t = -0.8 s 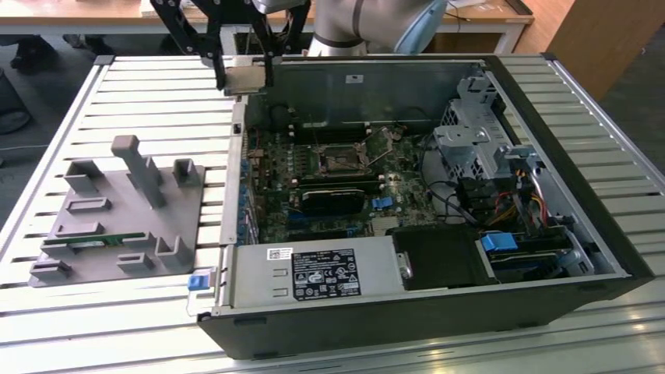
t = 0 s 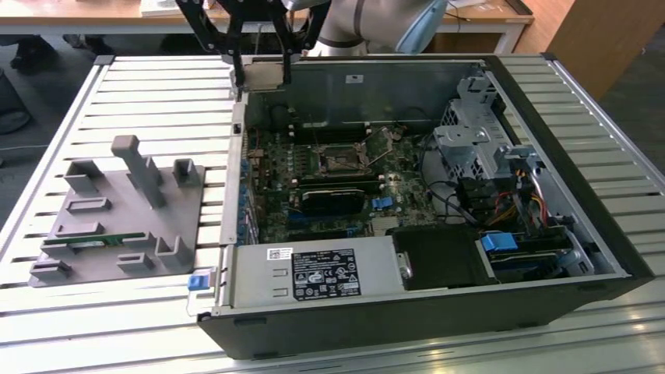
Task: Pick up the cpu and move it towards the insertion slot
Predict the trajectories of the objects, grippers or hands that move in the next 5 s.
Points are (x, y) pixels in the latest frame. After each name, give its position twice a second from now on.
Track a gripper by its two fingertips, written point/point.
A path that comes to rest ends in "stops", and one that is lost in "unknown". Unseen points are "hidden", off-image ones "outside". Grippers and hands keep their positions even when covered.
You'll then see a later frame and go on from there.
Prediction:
square silver CPU chip: (263, 76) (273, 74) (284, 71) (298, 69) (320, 64) (339, 61) (347, 59) (352, 56) (354, 53) (354, 50) (355, 47)
gripper: (285, 77)/(245, 78) (294, 75)/(254, 76) (305, 72)/(266, 73) (319, 70)/(281, 70) (343, 65)/(306, 66) (356, 63)/(320, 64) (365, 62)/(329, 62) (370, 59)/(335, 60) (370, 55)/(336, 55) (370, 51)/(336, 52) (370, 48)/(336, 48)

